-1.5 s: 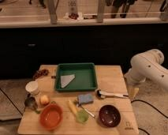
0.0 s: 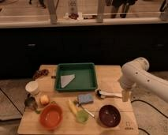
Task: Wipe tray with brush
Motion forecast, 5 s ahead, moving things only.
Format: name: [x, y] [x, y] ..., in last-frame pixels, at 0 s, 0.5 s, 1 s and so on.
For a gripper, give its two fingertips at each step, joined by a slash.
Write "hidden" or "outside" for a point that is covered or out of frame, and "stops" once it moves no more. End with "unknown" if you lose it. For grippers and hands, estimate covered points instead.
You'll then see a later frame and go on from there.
white dish brush with black bristles: [111, 95] [111, 95] [111, 95] [111, 95] [111, 95] [111, 95] [111, 95] [111, 95] [113, 94] [118, 90] [116, 83]
robot's right gripper: [124, 101]/[119, 83] [121, 102]/[116, 85] [120, 102]/[115, 85] [118, 103]/[115, 86] [117, 103]/[115, 87] [117, 103]/[115, 88] [116, 104]/[115, 89] [116, 101]/[116, 92] [118, 97]/[118, 95] [123, 91]/[122, 89] [121, 85]/[121, 83]

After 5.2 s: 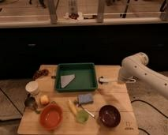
white dish brush with black bristles: [115, 80] [112, 78] [109, 75] [106, 74] [104, 74] [101, 73] [98, 73] [96, 72] [94, 71] [92, 70] [90, 70]
robot's right gripper: [119, 82]/[119, 80] [115, 78]/[115, 76] [112, 76]/[112, 74] [110, 75]/[110, 73] [108, 74]/[108, 73] [106, 74]/[106, 72] [103, 73]/[102, 72] [101, 72]/[100, 70] [99, 70]/[98, 69] [97, 69]/[96, 68] [95, 69]/[94, 67]

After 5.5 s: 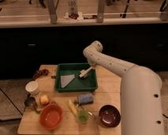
white dish brush with black bristles: [88, 70] [88, 71] [87, 71] [87, 71] [87, 72] [86, 72] [86, 72] [86, 72] [86, 72] [82, 72] [81, 74]
robot's right gripper: [93, 69]/[92, 67] [93, 69]/[92, 68] [92, 69]/[91, 67] [91, 69]/[90, 68] [91, 69]/[90, 68] [91, 69]/[90, 68] [91, 69]/[89, 68] [90, 68]/[89, 67] [90, 68]/[89, 67] [85, 68]/[84, 67] [83, 70]/[82, 69]

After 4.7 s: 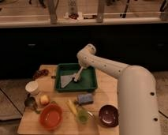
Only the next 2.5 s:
white dish brush with black bristles: [80, 72] [82, 75] [85, 74] [82, 71] [80, 73] [84, 75]
robot's right gripper: [84, 68]/[82, 67] [85, 71]/[83, 70] [89, 68]/[88, 68] [87, 66]/[85, 65] [81, 69]/[79, 68] [89, 69]/[87, 69]

